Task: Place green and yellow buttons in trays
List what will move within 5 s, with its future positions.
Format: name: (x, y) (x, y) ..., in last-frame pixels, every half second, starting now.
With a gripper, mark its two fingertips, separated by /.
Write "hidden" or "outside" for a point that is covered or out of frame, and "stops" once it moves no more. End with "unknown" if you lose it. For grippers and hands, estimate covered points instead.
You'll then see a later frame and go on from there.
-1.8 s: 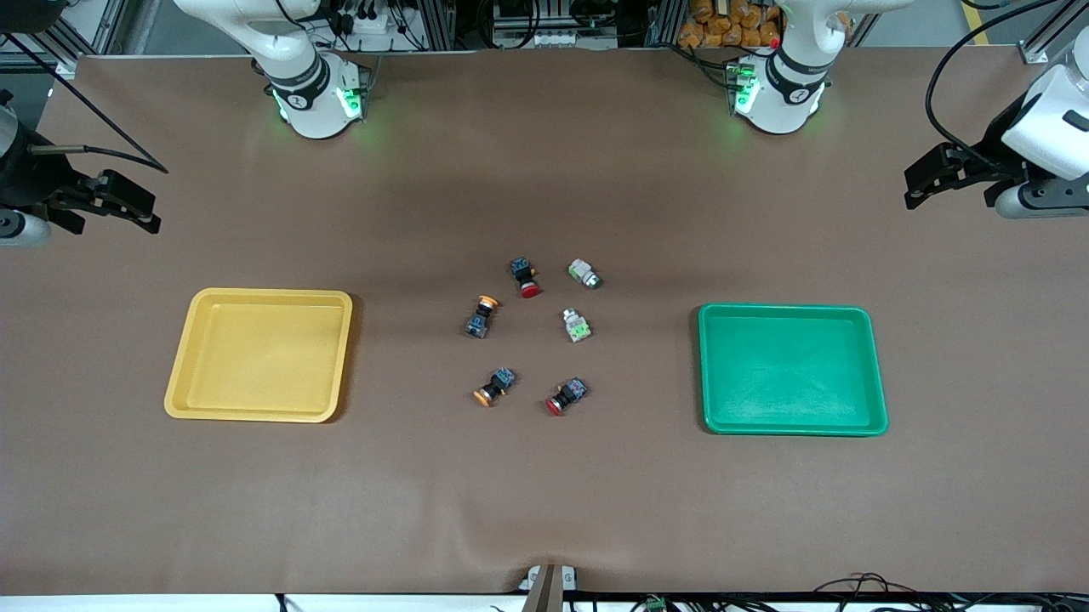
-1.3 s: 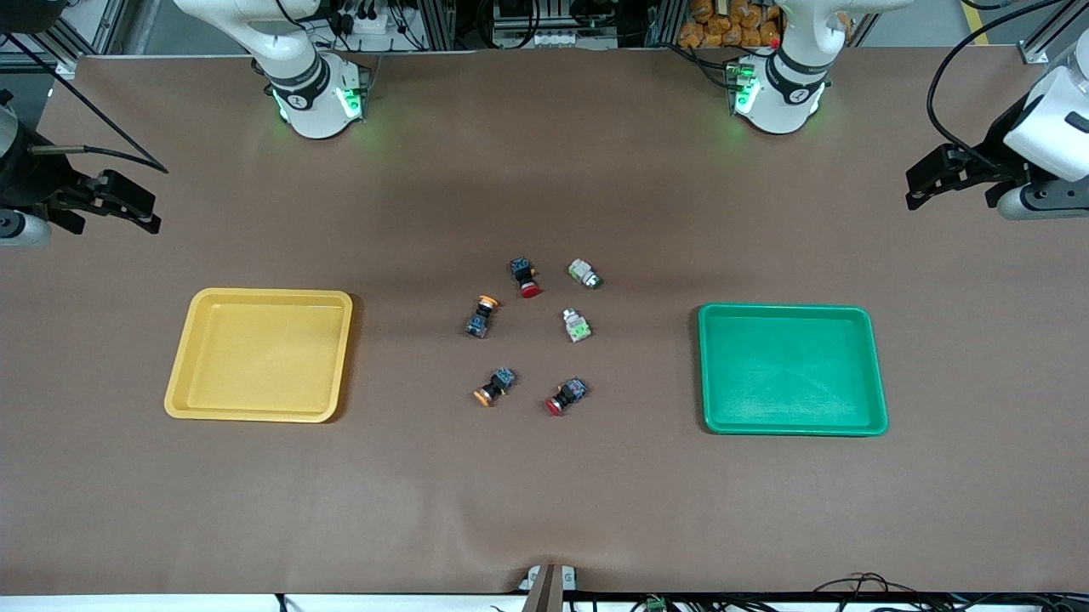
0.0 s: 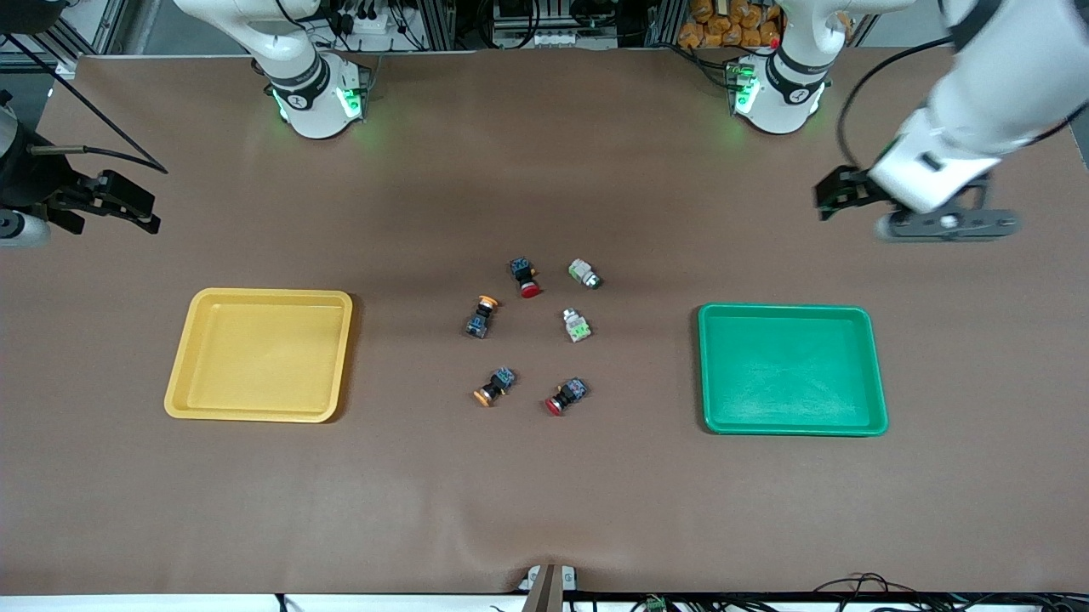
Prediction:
robot's left gripper: (822, 218)/(889, 217) (728, 244)/(787, 239) (650, 262)/(701, 253) (603, 275)/(649, 263) (576, 285)/(616, 268) (567, 284)/(599, 264) (579, 286)/(592, 277) (656, 322)/(671, 314) (766, 345)/(782, 337) (826, 363)/(848, 353) (775, 362)/(818, 342)
robot's right gripper: (86, 228)/(156, 228) (87, 229)/(157, 228) (100, 240)/(167, 239) (119, 254)/(183, 253) (130, 261)/(193, 259) (167, 268)/(226, 270) (210, 280)/(267, 285) (255, 288)/(310, 297) (333, 296)/(384, 312) (388, 305)/(435, 323) (434, 312)/(477, 330)

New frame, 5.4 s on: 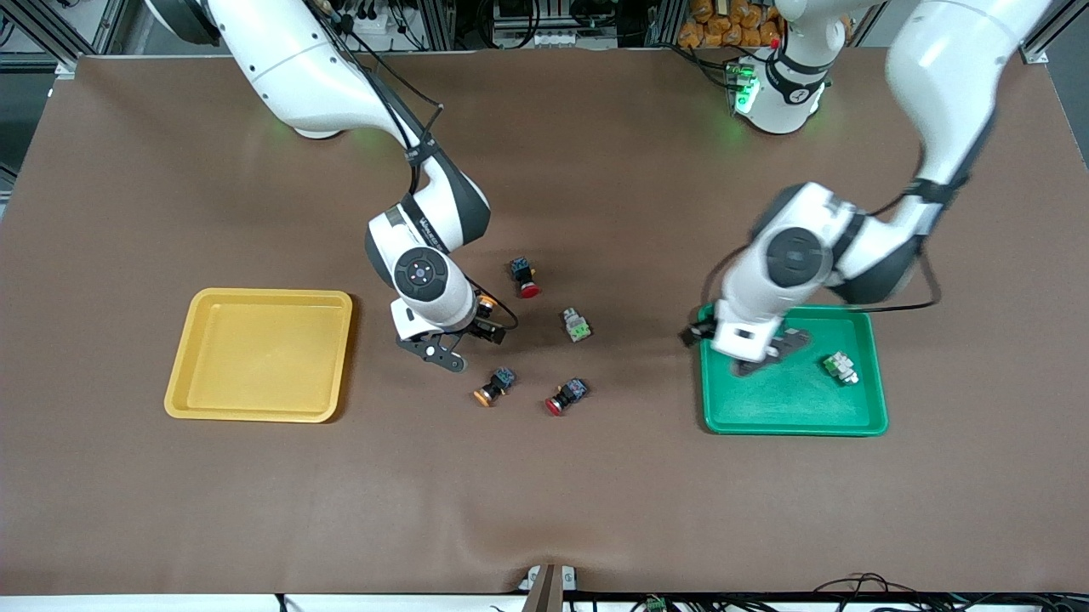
green button with white body: (575, 325) hidden hidden hidden hidden hidden (730, 353) (758, 358) stops
yellow button with dark body: (482, 316) (471, 316) (460, 316) (390, 327) (306, 337) (260, 341) (248, 347) (248, 351) (248, 352) (248, 352) hidden
robot's left gripper: (696, 341)/(738, 319) (602, 323)/(643, 302) (564, 332)/(603, 312) (561, 336)/(590, 320) (568, 340)/(584, 331) (637, 356)/(655, 345) (749, 366)/(767, 355) (751, 372)/(766, 361) stops
robot's right gripper: (450, 318)/(491, 336) (460, 323)/(484, 334) (450, 325)/(464, 332) (381, 343)/(396, 348) (290, 353)/(306, 357) (245, 354)/(260, 357) (235, 364)/(250, 366) (226, 365)/(259, 368) (211, 357)/(254, 362) (268, 350)/(310, 367) (347, 344)/(383, 373)

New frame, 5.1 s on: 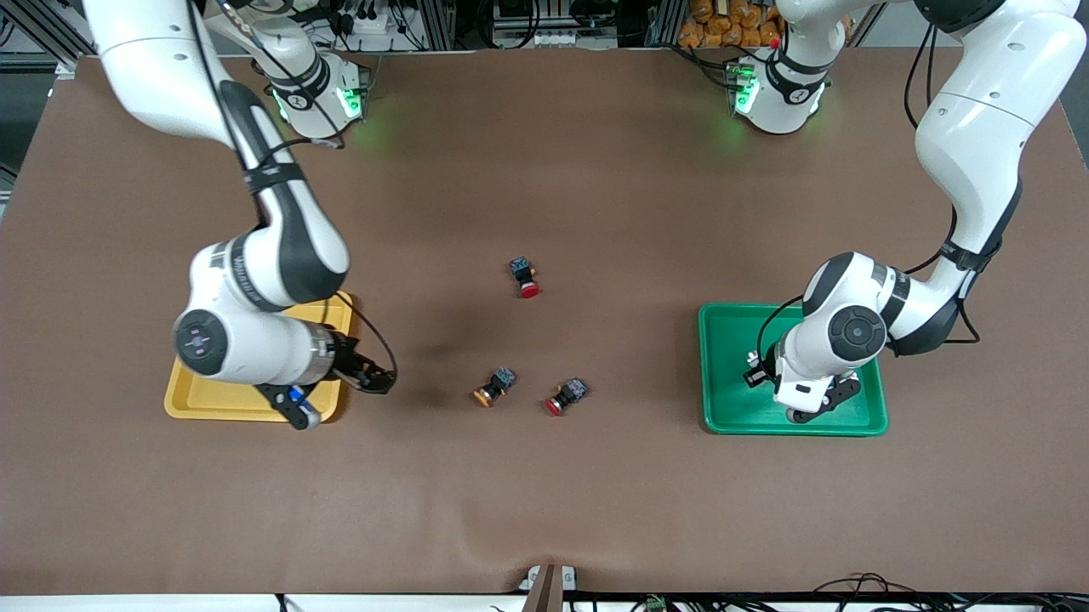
yellow button with dark body: (493, 386) (493, 386) (493, 386) (491, 386) (480, 385) (447, 383) (378, 378) (329, 370) (293, 359) stops
robot's left gripper: (754, 376)/(772, 366) (761, 386)/(801, 362) (756, 360)/(805, 338) (783, 336)/(843, 322) (805, 321)/(870, 309) (830, 311)/(898, 300) (889, 268)/(961, 258) (907, 231)/(982, 221) (895, 228)/(967, 221) (904, 225)/(977, 222) (906, 224)/(978, 221)
robot's right gripper: (357, 345)/(392, 376) (419, 351)/(448, 387) (472, 365)/(496, 401) (482, 371)/(508, 404) (485, 381)/(498, 396) (439, 380)/(453, 393) (376, 382)/(393, 391) (302, 373)/(320, 377) (283, 364)/(300, 366) (282, 361)/(307, 364) (245, 367)/(291, 372)

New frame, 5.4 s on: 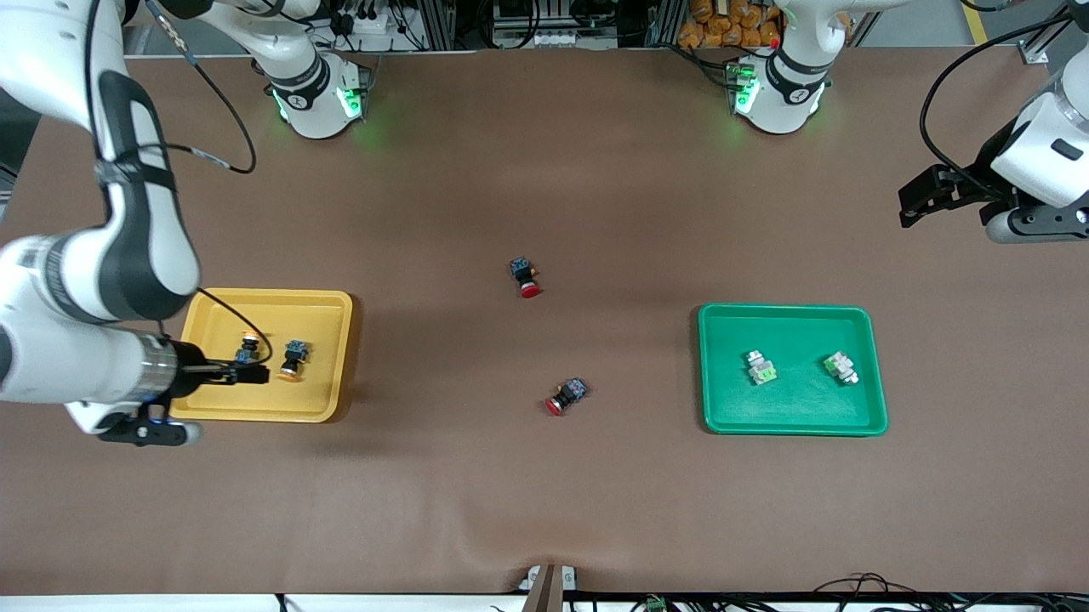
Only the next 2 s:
robot's right gripper: (217, 374)/(268, 376) (176, 346)/(235, 345) (98, 275)/(168, 274) (84, 239)/(151, 243) (85, 221)/(150, 226)

